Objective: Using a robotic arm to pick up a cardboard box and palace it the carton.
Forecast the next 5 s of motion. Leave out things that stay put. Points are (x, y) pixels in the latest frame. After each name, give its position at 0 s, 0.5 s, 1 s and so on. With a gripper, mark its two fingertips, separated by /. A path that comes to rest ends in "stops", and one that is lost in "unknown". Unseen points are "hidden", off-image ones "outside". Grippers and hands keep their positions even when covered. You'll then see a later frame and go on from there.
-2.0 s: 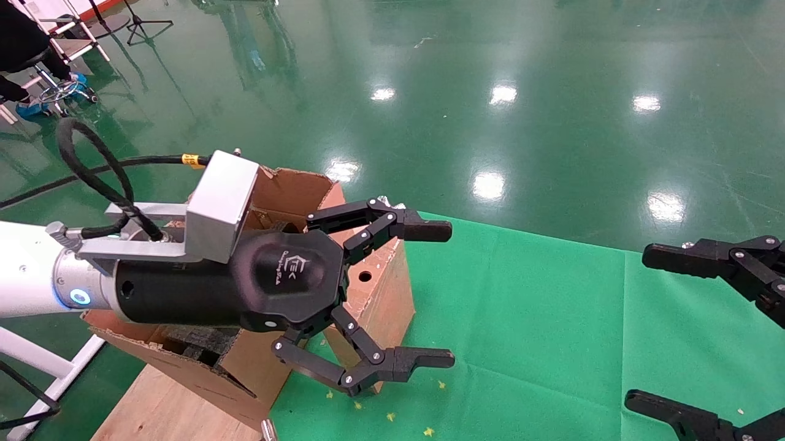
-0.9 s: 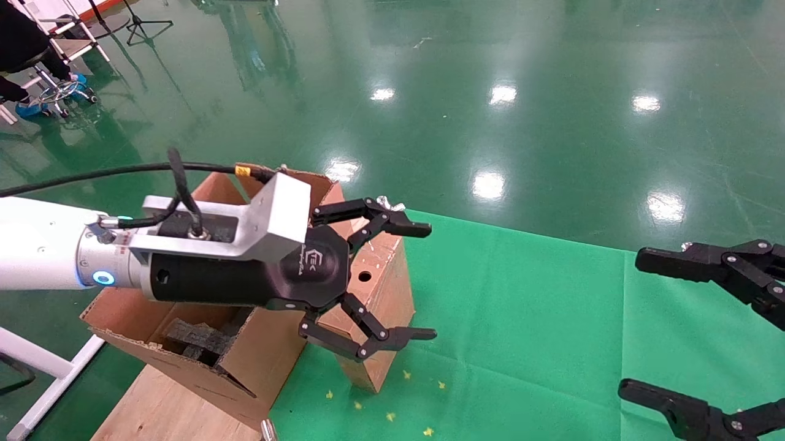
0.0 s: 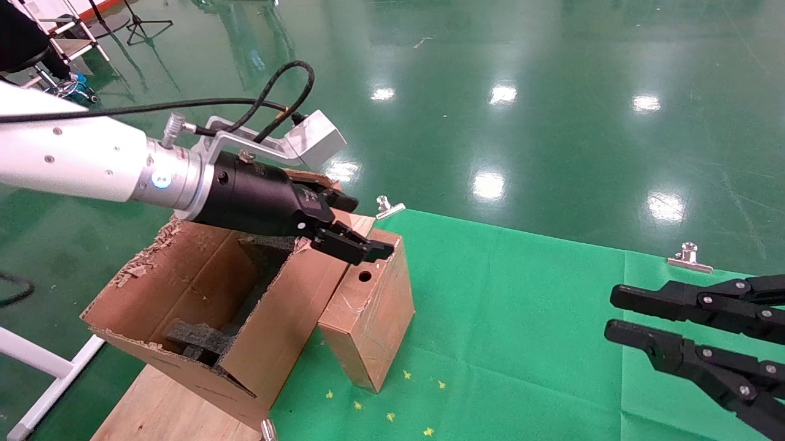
small brown cardboard box: (369, 309) (369, 309) (369, 309) (369, 309) (369, 309) (369, 309) (368, 301) (304, 130) (202, 183) (186, 249) (197, 258)
robot's left gripper: (395, 261)/(373, 216) (387, 287)/(359, 251) (395, 299)/(367, 263) (402, 287)/(373, 251) (402, 286)/(374, 251) (401, 283)/(378, 254) (393, 248)/(380, 231) (302, 104)/(291, 91) (224, 141)/(213, 132) (210, 199)/(200, 192) (209, 216)/(198, 208)
robot's right gripper: outside/(784, 410) (778, 440)/(779, 428) (778, 438)/(778, 430) (778, 438)/(779, 429) outside/(780, 424) outside outside outside stops

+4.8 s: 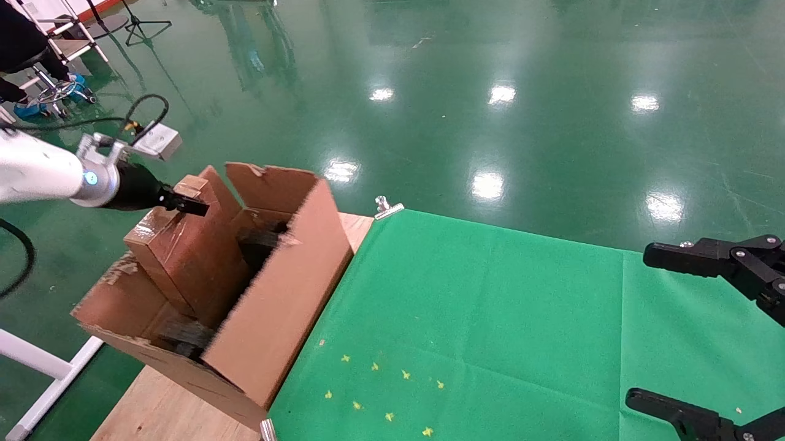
small brown cardboard box: (191, 251) (205, 268) (203, 276) (217, 291) (239, 306) (239, 306) (239, 306) (239, 306) (239, 306) hidden hidden
robot's left gripper: (206, 206)/(195, 199) (216, 238)/(206, 232) (218, 255)/(208, 249) (220, 254)/(206, 245) (251, 206)/(227, 191) (260, 181)/(229, 160) (298, 180)/(269, 155) (351, 190)/(327, 156) (402, 230)/(385, 178) (442, 335)/(439, 241) (450, 417)/(458, 289)

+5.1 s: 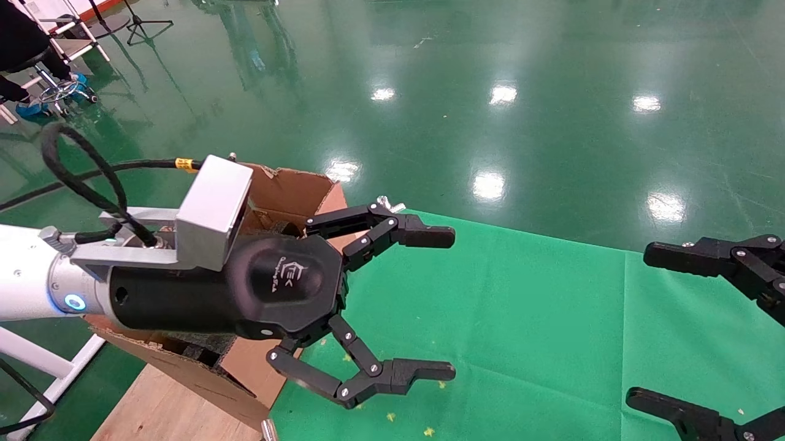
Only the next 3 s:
robot's left gripper: (450, 411)/(457, 286) (449, 396)/(454, 277) stops

